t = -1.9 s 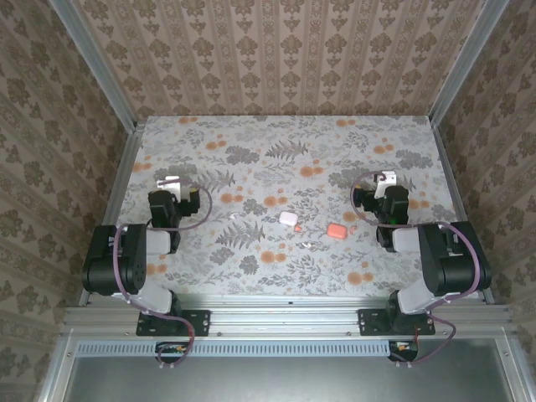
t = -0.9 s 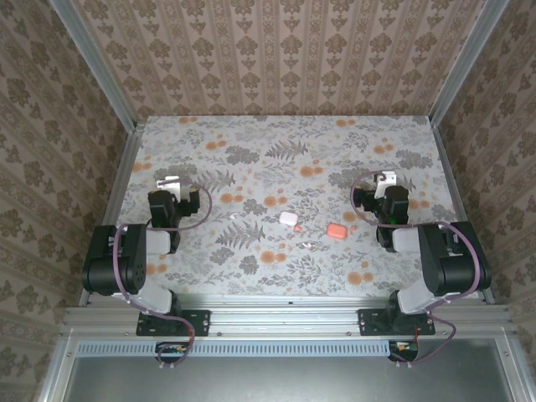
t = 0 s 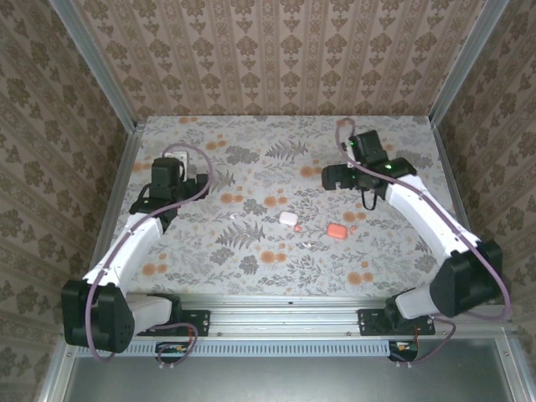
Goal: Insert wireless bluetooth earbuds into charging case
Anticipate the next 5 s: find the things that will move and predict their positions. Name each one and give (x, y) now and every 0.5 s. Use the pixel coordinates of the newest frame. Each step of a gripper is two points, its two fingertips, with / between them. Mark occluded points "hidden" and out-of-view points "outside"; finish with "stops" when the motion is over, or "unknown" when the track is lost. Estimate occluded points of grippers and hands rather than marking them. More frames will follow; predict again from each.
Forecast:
white charging case: (288, 219) (288, 219) (288, 219) (288, 219) (289, 218) (290, 216) hidden hidden (245, 192) (241, 196) (238, 198)
robot's left gripper: (173, 179)/(201, 177) (179, 205)/(206, 201) (180, 208)/(208, 204) (178, 208)/(206, 204) (179, 208)/(206, 204) (189, 205)/(213, 202) (205, 194)/(226, 197) (223, 190)/(240, 203) (232, 196)/(247, 212) (227, 196)/(242, 210) (228, 195)/(241, 206)
robot's right gripper: (329, 176)/(360, 173) (290, 205)/(315, 204) (275, 212)/(298, 213) (277, 217)/(299, 217) (280, 217)/(297, 216) (285, 215)/(301, 215) (269, 195)/(283, 197) (254, 181)/(265, 183) (243, 187)/(252, 187) (239, 197)/(247, 197) (236, 198)/(243, 197)

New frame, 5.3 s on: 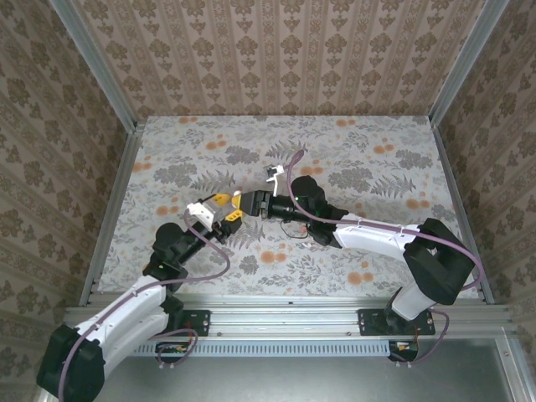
white charging case: (237, 199) (237, 199) (239, 198) (247, 198) (257, 200) (260, 202) (262, 204) (262, 206) (272, 204) (274, 213) (269, 225)
robot's left gripper: (229, 196)/(242, 206) (234, 195)/(244, 204) (240, 196)/(245, 201) (249, 197)/(252, 201) (260, 198)/(262, 203) (262, 201)/(263, 207) (265, 203)/(266, 209) (266, 202)/(267, 210) (254, 196)/(263, 217) (256, 209)/(263, 230) (260, 214)/(265, 232)
robot's right gripper: (235, 198)/(242, 198) (234, 199)/(242, 198) (236, 197)/(245, 196) (268, 190)/(279, 177) (279, 212)/(281, 192) (273, 210)/(271, 192) (272, 211)/(269, 198) (271, 208)/(270, 204) (281, 203)/(281, 199) (281, 213)/(281, 209) (275, 226)/(274, 222)

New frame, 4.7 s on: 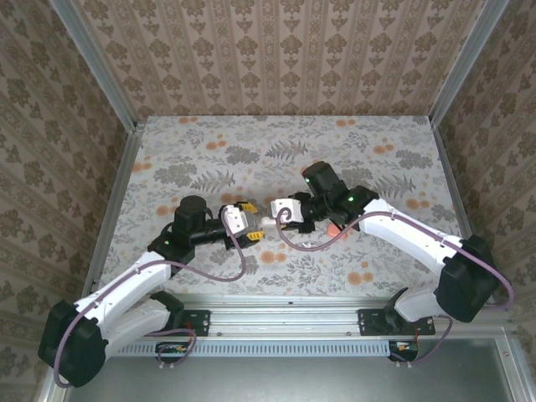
white charging case: (271, 223) (266, 227) (266, 227) (266, 226) (267, 224) (267, 219) (266, 216) (265, 215) (263, 211) (256, 204) (250, 198)
robot's left gripper: (257, 211)/(264, 231) (261, 216)/(265, 233) (264, 218)/(267, 233) (265, 224)/(266, 233) (266, 222)/(267, 228) (266, 218)/(267, 224) (267, 215)/(269, 221) (266, 214)/(268, 220) (265, 212)/(267, 218) (266, 215)/(267, 221) (250, 200)/(252, 205)
robot's right gripper: (277, 221)/(276, 217) (273, 227)/(272, 223) (272, 227)/(271, 223) (272, 226)/(270, 222) (276, 227)/(274, 208) (273, 222)/(272, 201) (270, 222)/(268, 201) (266, 216)/(265, 196) (268, 207)/(268, 187) (270, 193)/(273, 173) (268, 170)/(276, 152)

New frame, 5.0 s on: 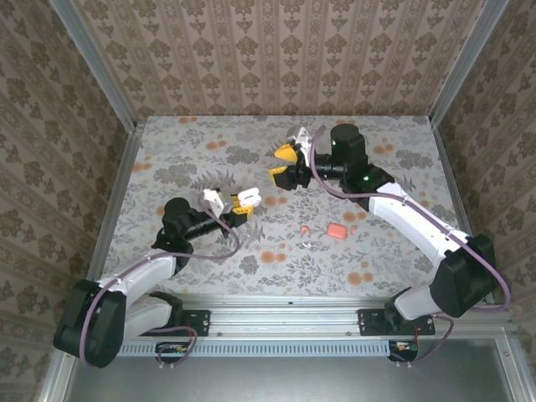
white charging case: (250, 198) (214, 189) (189, 186) (183, 189) (183, 189) (183, 189) (183, 189) (183, 189) (189, 190) (195, 191) (193, 193)
white earbud: hidden hidden (234, 216) (234, 216) (234, 216) hidden hidden hidden hidden (269, 240) (269, 240)
robot's left gripper: (250, 201)/(253, 205) (217, 189)/(221, 192) (187, 191)/(192, 191) (183, 194)/(189, 195) (183, 194)/(188, 195) (183, 194)/(188, 195) (183, 195)/(188, 195) (183, 195)/(188, 195) (186, 195)/(191, 196) (196, 196)/(201, 197) (193, 198)/(199, 199)
robot's right gripper: (268, 170)/(276, 153) (261, 176)/(272, 165) (250, 190)/(250, 175) (237, 208)/(230, 195) (236, 219)/(228, 207) (237, 220)/(230, 210) (236, 219)/(232, 213) (251, 232)/(247, 226) (265, 241)/(263, 234) (266, 223)/(268, 217) (265, 233)/(271, 227)

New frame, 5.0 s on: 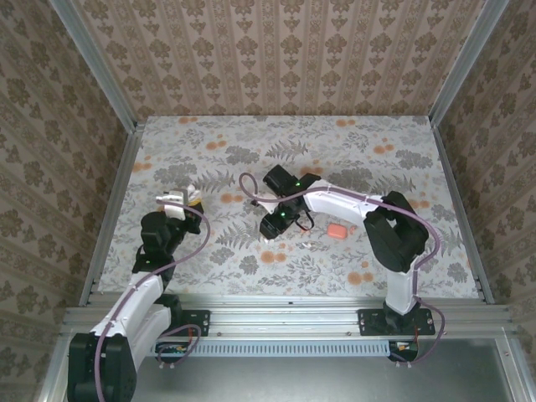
white charging case: (193, 193) (193, 193) (193, 195) (193, 196) (192, 196) (192, 196) (192, 196) (192, 196) (202, 194) (240, 192) (263, 189)
white earbud: (269, 240) hidden hidden hidden hidden hidden hidden hidden hidden (271, 189) (272, 186)
robot's left gripper: (194, 198)/(199, 199) (193, 198)/(198, 199) (193, 200)/(198, 201) (193, 201)/(198, 201) (193, 200)/(198, 201) (192, 200)/(197, 201) (192, 200)/(197, 201) (192, 200)/(197, 201) (197, 199)/(202, 199) (242, 199)/(246, 201) (269, 192)/(272, 197)
robot's right gripper: (265, 232)/(271, 226) (261, 238)/(267, 234) (262, 240)/(267, 235) (265, 246)/(270, 236) (269, 249)/(268, 240) (269, 246)/(268, 236) (268, 240)/(267, 233) (266, 238)/(266, 235) (267, 223)/(268, 220) (270, 193)/(272, 190) (274, 188)/(276, 184)

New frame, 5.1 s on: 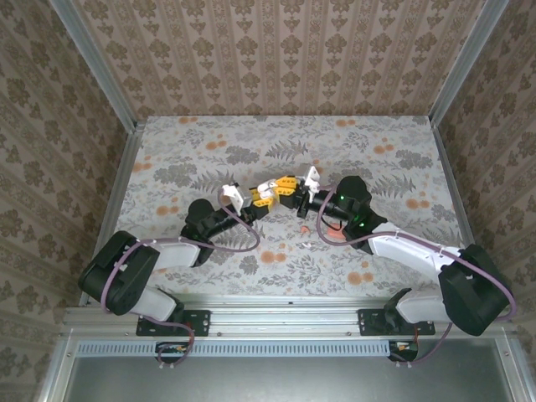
white earbud: (272, 185) (269, 186) (266, 188) (265, 188) (265, 188) (265, 190) (265, 192) stops
robot's right gripper: (274, 186)/(276, 182) (270, 185)/(272, 181) (265, 189)/(267, 186) (264, 189)/(266, 185) (263, 190)/(265, 186) (264, 193)/(266, 187) (264, 195)/(267, 187) (273, 199)/(279, 185) (283, 209)/(293, 193) (276, 203)/(291, 189) (272, 199)/(287, 185)

